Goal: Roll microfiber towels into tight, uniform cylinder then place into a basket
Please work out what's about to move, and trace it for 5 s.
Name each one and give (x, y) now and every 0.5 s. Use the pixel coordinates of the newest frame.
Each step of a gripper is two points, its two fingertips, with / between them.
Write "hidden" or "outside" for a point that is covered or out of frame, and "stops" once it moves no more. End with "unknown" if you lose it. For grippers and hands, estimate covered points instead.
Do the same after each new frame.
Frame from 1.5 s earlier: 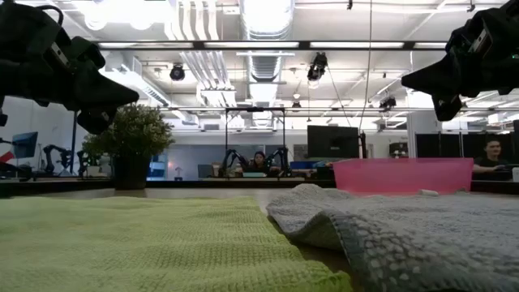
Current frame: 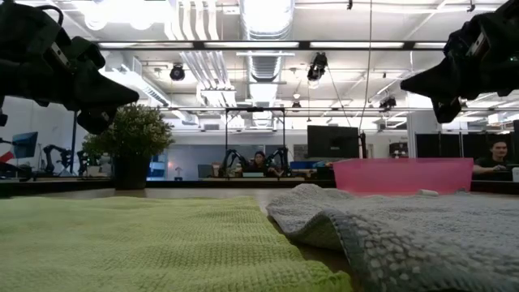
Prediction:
robot's left gripper: (136, 111)/(136, 111) (136, 111)/(136, 111) (136, 111)/(136, 111) (136, 111)/(136, 111) (136, 111)/(136, 111) (148, 94)/(148, 94) (147, 98)/(147, 98) (160, 77)/(160, 75) (164, 125)/(163, 120) (159, 150)/(157, 145) (158, 153)/(155, 148)
robot's right gripper: (399, 92)/(399, 92) (398, 97)/(398, 97) (398, 97)/(398, 97) (398, 96)/(398, 96) (397, 84)/(397, 84) (386, 90)/(386, 90) (332, 94)/(332, 94) (261, 98)/(261, 102) (237, 169)/(241, 174) (221, 200)/(225, 201) (237, 199)/(239, 199)

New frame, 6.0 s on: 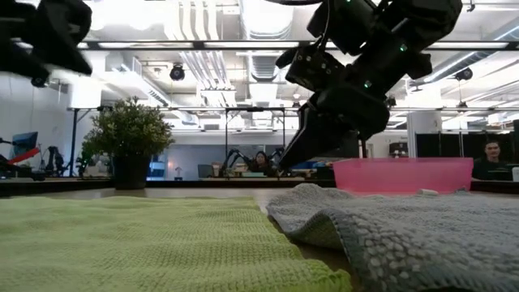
green microfiber towel: (146, 242) (146, 242) (146, 242) (146, 242) (146, 242) (146, 242) (142, 243) (141, 243) (141, 243) (122, 223) (129, 214)
robot's left gripper: (87, 74)/(50, 77) outside outside outside outside outside outside outside outside outside outside
robot's right gripper: (279, 167)/(278, 166) (276, 159)/(275, 157) (271, 152)/(270, 151) (292, 176)/(290, 174) (289, 171)/(287, 169) (283, 165)/(282, 163) (285, 165)/(283, 164) (283, 107)/(278, 107) (324, 100)/(312, 104) (312, 42)/(293, 55) (363, 1)/(291, 43)

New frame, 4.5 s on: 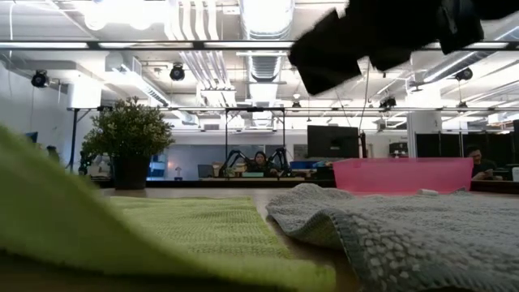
green microfiber towel: (122, 223) (129, 214) (136, 205) (139, 202) (139, 203) (140, 196) (141, 187) (138, 179) (123, 179) (119, 189) (115, 193)
robot's right gripper: (312, 42)/(293, 55) (363, 1)/(291, 43) (360, 159)/(271, 161) (314, 170)/(248, 167) (325, 219)/(272, 206) (283, 209)/(260, 201) (252, 183)/(252, 183) (263, 133)/(263, 133) (256, 157)/(256, 157) (241, 162)/(241, 162) (241, 177)/(241, 177)

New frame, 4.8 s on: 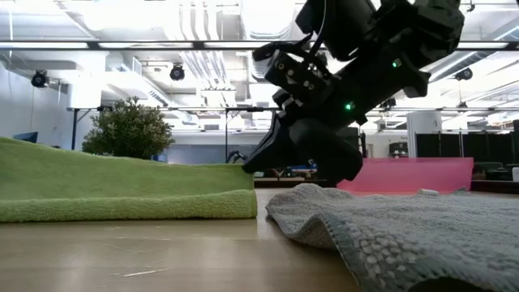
green microfiber towel: (117, 190) (112, 199) (126, 205) (126, 205) (126, 205) (126, 205) (126, 205) (126, 205) (124, 205) (125, 204) (123, 200)
robot's left gripper: outside outside outside outside outside outside (18, 143)/outside (18, 144)/outside (27, 152)/(13, 168) (2, 192)/(2, 193) (69, 199)/(69, 199)
robot's right gripper: (242, 170)/(242, 170) (243, 194)/(243, 194) (240, 195)/(241, 190) (243, 196)/(244, 190) (251, 161)/(250, 157) (276, 134)/(264, 137) (266, 152)/(243, 150) (226, 149)/(226, 145) (205, 197)/(205, 197) (208, 213)/(208, 213) (207, 199)/(207, 199)

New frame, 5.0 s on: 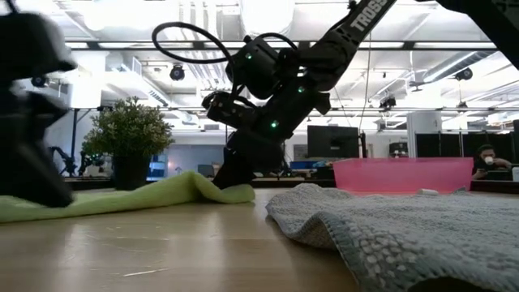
green microfiber towel: (123, 200) (122, 201) (122, 201) (122, 201) (112, 204) (118, 203) stops
robot's left gripper: (69, 199)/(69, 199) (94, 148)/(94, 148) (76, 146)/(76, 146) (66, 188)/(66, 188) (68, 207)/(68, 207) (131, 168)/(131, 168) (68, 150)/(67, 150) (36, 182)/(38, 178) (49, 202)/(54, 198) (55, 193)/(58, 190) (52, 190)/(52, 190)
robot's right gripper: (207, 199)/(207, 199) (213, 182)/(213, 182) (219, 181)/(219, 181) (220, 186)/(220, 186) (223, 195)/(223, 195) (235, 192)/(235, 192) (237, 188)/(237, 188) (248, 203)/(248, 203) (256, 204)/(256, 204) (263, 202)/(263, 202) (262, 202)/(262, 202)

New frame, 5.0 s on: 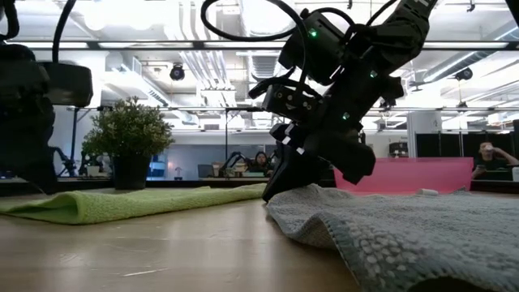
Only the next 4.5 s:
green microfiber towel: (122, 203) (122, 203) (122, 203) (118, 202) (109, 200) (99, 196) (105, 197) (111, 200) (107, 201) (106, 204)
robot's left gripper: (52, 190)/(52, 190) (45, 205)/(55, 197) (41, 205)/(51, 194) (48, 203)/(49, 201) (54, 190)/(54, 190) (47, 170)/(47, 170) (13, 188)/(13, 188) (7, 186)/(7, 186) outside (12, 216)/(12, 216)
robot's right gripper: (262, 202)/(262, 202) (260, 199)/(260, 199) (260, 200)/(260, 200) (260, 199)/(260, 199) (262, 201)/(262, 201) (262, 201)/(262, 201) (262, 200)/(262, 200) (262, 201)/(262, 201) (262, 201)/(262, 201) (221, 145)/(221, 145)

